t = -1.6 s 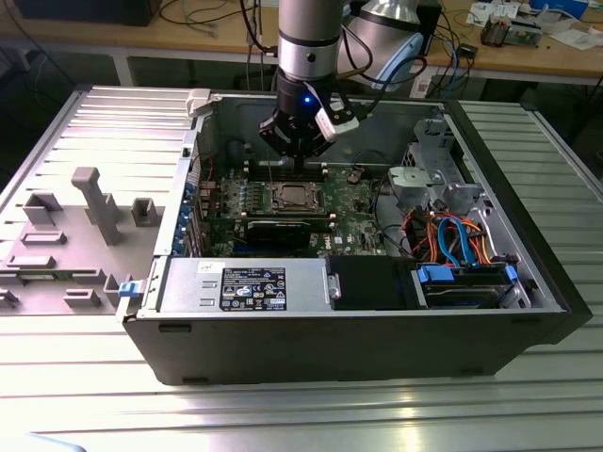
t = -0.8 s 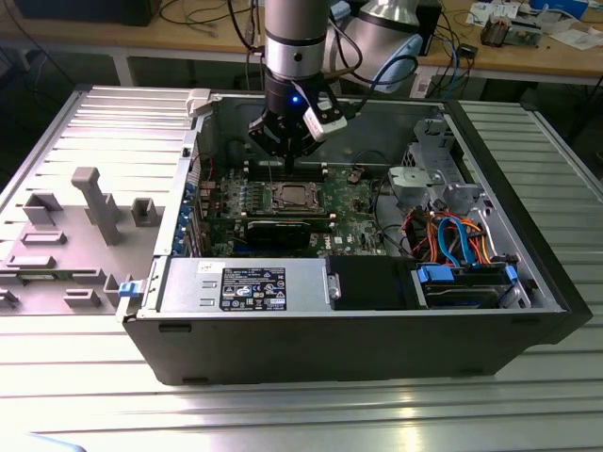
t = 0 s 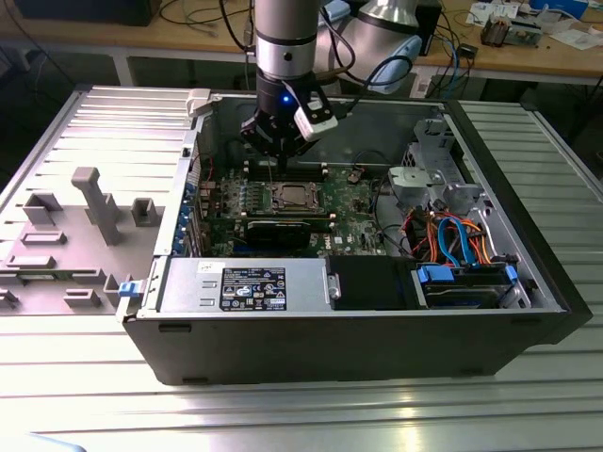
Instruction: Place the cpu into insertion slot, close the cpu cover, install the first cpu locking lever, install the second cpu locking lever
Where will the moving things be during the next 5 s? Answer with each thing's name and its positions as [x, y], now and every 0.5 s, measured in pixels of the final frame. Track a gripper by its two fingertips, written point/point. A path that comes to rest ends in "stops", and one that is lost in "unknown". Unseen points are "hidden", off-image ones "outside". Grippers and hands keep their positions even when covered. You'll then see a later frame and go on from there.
gripper: [282, 172]/[282, 172] [283, 172]/[283, 172] [283, 172]/[283, 172] [283, 172]/[282, 172] [282, 172]/[282, 172] [275, 172]/[275, 172] [268, 172]/[268, 172] [260, 171]/[260, 171] [260, 167]/[259, 167] [260, 162]/[260, 162] [262, 161]/[261, 161]

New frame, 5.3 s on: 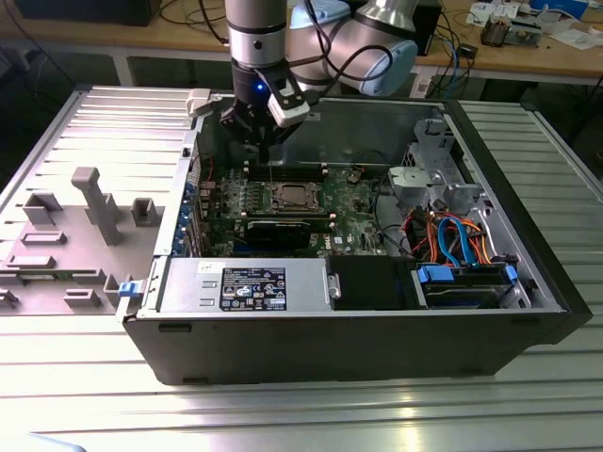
metal CPU locking lever: [271, 172] [273, 172] [279, 173] [289, 173] stops
gripper: [265, 161]/[265, 161] [269, 162]/[268, 162] [271, 162]/[271, 162] [274, 162]/[273, 162] [274, 162]/[274, 162] [274, 162]/[274, 162] [274, 162]/[274, 162] [277, 165]/[277, 165] stops

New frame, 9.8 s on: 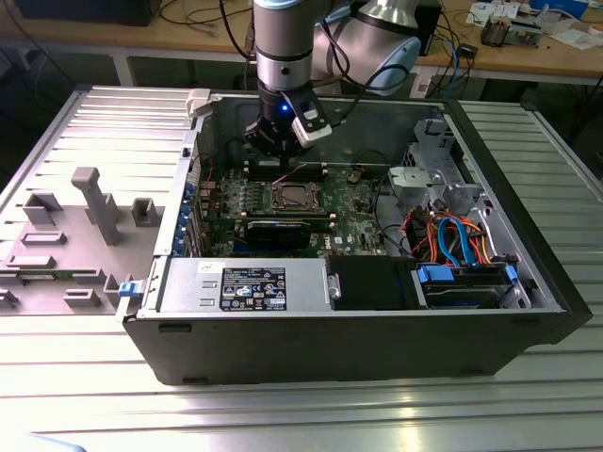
gripper: [284, 171]/[284, 171] [287, 171]/[287, 171] [289, 171]/[288, 171] [291, 172]/[290, 172] [296, 173]/[295, 173] [299, 174]/[299, 174] [302, 175]/[302, 175] [303, 176]/[302, 176] stops

